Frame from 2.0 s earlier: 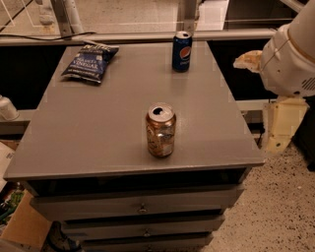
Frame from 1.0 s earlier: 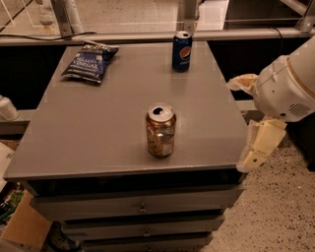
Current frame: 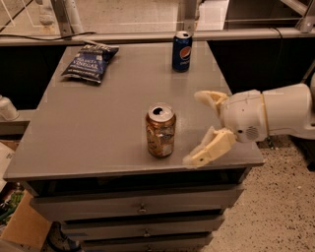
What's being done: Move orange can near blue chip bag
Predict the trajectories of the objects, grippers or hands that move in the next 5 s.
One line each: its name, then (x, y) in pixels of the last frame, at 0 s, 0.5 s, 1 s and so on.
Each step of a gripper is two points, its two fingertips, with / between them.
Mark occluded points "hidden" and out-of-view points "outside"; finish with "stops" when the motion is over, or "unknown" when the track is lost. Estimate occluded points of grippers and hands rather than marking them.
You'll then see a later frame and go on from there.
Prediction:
orange can: (160, 130) (160, 131) (157, 131) (146, 137) (141, 141) (140, 143) (141, 137) (148, 98) (136, 79) (128, 77) (117, 72)
robot gripper: (186, 163)/(195, 95) (159, 163)/(175, 95) (137, 170)/(158, 99) (128, 159)/(144, 110) (125, 154)/(138, 116) (125, 153)/(136, 119) (125, 145)/(137, 113) (133, 104)/(145, 75) (121, 86)/(133, 57) (113, 82)/(126, 54) (101, 74)/(115, 52)

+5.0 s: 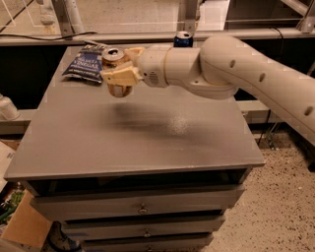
orange can: (117, 72) (105, 66) (101, 62) (104, 62) (107, 62) stops
robot gripper: (101, 74)/(115, 52) (91, 66)/(105, 48) (87, 61)/(101, 46) (90, 62)/(104, 46) (93, 63)/(107, 47) (95, 63)/(109, 47) (95, 64)/(110, 48) (91, 74)/(117, 47) (94, 81)/(127, 47) (101, 89)/(140, 51) (112, 99)/(155, 61)

